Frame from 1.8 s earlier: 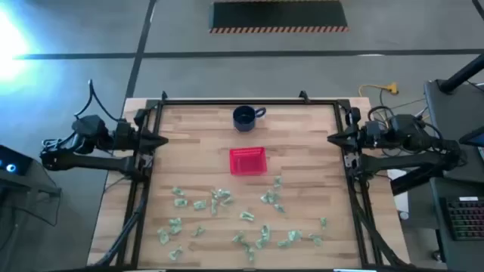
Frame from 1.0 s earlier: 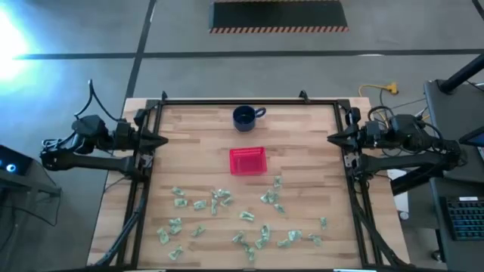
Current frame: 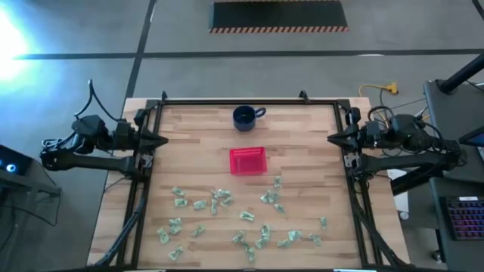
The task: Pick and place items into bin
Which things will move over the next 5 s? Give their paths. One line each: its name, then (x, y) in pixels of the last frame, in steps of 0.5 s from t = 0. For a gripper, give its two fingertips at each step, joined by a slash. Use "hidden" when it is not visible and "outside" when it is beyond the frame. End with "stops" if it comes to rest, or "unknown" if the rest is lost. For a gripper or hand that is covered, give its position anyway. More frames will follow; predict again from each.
robot's left gripper: (178, 143)/(178, 143) (178, 143)/(178, 143) (178, 142)/(178, 142) (179, 140)/(179, 140) (203, 152)/(203, 152) (218, 177)/(218, 177) (216, 187)/(216, 187) (212, 190)/(212, 190) (212, 186)/(211, 190) (214, 186)/(213, 192) (215, 189)/(213, 194)
robot's right gripper: (326, 139)/(326, 139) (326, 140)/(326, 139) (327, 139)/(326, 138) (324, 139)/(323, 139) (302, 154)/(302, 154) (300, 169)/(299, 168) (298, 171)/(298, 170) (298, 173)/(298, 172) (302, 178)/(302, 177) (303, 185)/(303, 184) (303, 187)/(302, 186)

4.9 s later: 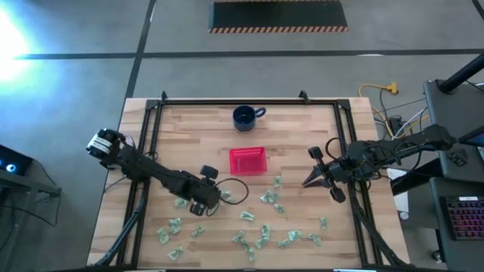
robot's left gripper: (215, 189)/(213, 194) (215, 189)/(213, 193) (216, 190)/(216, 190) (233, 167)/(233, 167) (242, 153)/(242, 154) (243, 152)/(242, 157) (229, 160)/(229, 166) (216, 172)/(215, 178) stops
robot's right gripper: (303, 187)/(303, 186) (303, 187)/(303, 186) (302, 187)/(302, 186) (301, 186)/(301, 185) (300, 185)/(300, 184) (297, 186)/(297, 185) (282, 182)/(282, 181) (281, 187)/(279, 183) stops

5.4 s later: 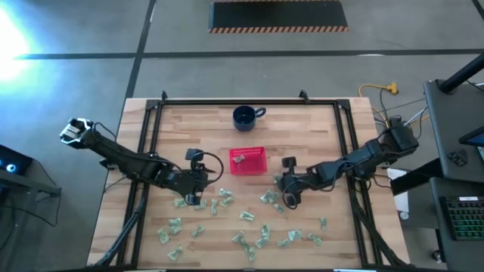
green wrapped candy: (278, 180) (269, 168) (255, 158) (252, 161) stops
green wrapped candy: (178, 191) (178, 191) (178, 191) (178, 191) hidden hidden hidden hidden hidden hidden (229, 161)
robot's left gripper: (215, 172)/(215, 179) (211, 172)/(211, 178) (209, 173)/(209, 179) (209, 173)/(209, 179) (187, 181)/(187, 187) (179, 186)/(179, 192) (179, 188)/(180, 193) (179, 188)/(179, 194) (181, 191)/(181, 193) (201, 173)/(201, 173) (233, 159)/(233, 159)
robot's right gripper: (277, 181)/(277, 181) (271, 170)/(271, 170) (256, 160)/(256, 160) (255, 158)/(255, 154) (263, 170)/(263, 165) (269, 184)/(267, 180) (274, 186)/(273, 182) (277, 185)/(276, 182) (277, 185)/(276, 181) (277, 184)/(276, 180) (279, 181)/(279, 177)

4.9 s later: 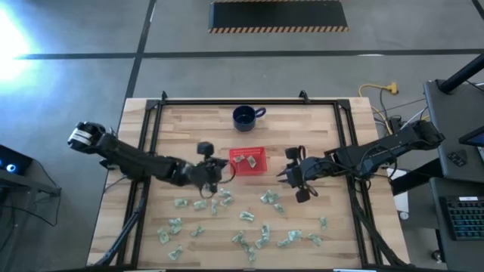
green wrapped candy: (225, 162) (244, 157) (248, 159) (245, 162) stops
green wrapped candy: (274, 198) (274, 198) (274, 198) (274, 198) (274, 198) (274, 198) (276, 198) (275, 184) (265, 159) (255, 159) (246, 159)
robot's left gripper: (229, 161)/(229, 161) (242, 155)/(242, 155) (246, 154)/(246, 159) (245, 154)/(245, 161) (239, 157)/(239, 164) (230, 158)/(231, 165) (229, 160)/(229, 167) (220, 161)/(220, 168) (213, 167)/(213, 174) (208, 177)/(208, 184) (205, 183)/(205, 190)
robot's right gripper: (278, 180)/(277, 177) (282, 182)/(282, 179) (283, 184)/(283, 180) (282, 192)/(281, 189) (278, 196)/(277, 192) (277, 200)/(275, 194) (279, 196)/(279, 195) (278, 182)/(278, 182) (269, 156)/(269, 156) (254, 152)/(254, 152) (253, 153)/(253, 148)

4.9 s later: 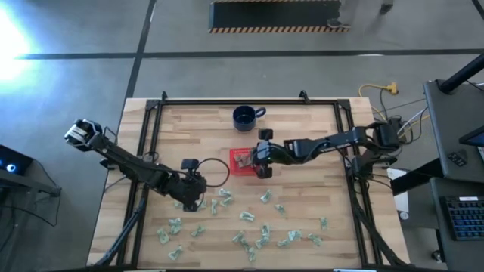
green wrapped candy: (200, 205) (200, 205) hidden hidden hidden hidden (234, 164) (243, 159) (251, 158) (254, 161) (256, 161)
robot's left gripper: (206, 182)/(206, 189) (201, 194)/(201, 201) (203, 199)/(202, 206) (202, 200)/(202, 207) (202, 201)/(202, 206) (206, 198)/(206, 199) (227, 171)/(226, 171) (240, 155)/(240, 156) (242, 153)/(242, 155) (243, 150)/(243, 156) (234, 162)/(233, 168)
robot's right gripper: (252, 153)/(252, 150) (261, 161)/(260, 155) (275, 172)/(274, 166) (281, 174)/(280, 170) (282, 174)/(281, 170) (281, 174)/(281, 171) (281, 175)/(281, 172) (282, 178)/(282, 175) (282, 179)/(281, 176) (280, 185)/(279, 181) (271, 194)/(270, 190)

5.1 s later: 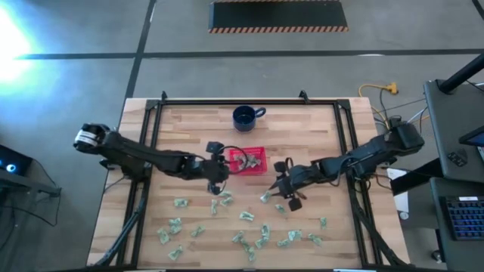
green wrapped candy: (266, 196) (266, 196) (266, 196) (266, 196) (267, 197) (266, 195) (261, 179) (257, 160) (257, 163) stops
robot's left gripper: (232, 163)/(231, 170) (228, 168)/(227, 175) (227, 168)/(227, 175) (227, 169)/(227, 176) (227, 169)/(227, 176) (227, 169)/(227, 176) (225, 169)/(224, 176) (223, 170)/(223, 177) (221, 172)/(221, 179) (195, 190)/(196, 196) (187, 200)/(188, 206)
robot's right gripper: (270, 195)/(269, 191) (269, 197)/(268, 192) (271, 197)/(269, 191) (272, 195)/(270, 190) (270, 197)/(268, 191) (269, 194)/(269, 193) (264, 174)/(264, 174) (260, 154)/(260, 154) (255, 158)/(255, 154) (257, 168)/(257, 162) (257, 174)/(256, 169)

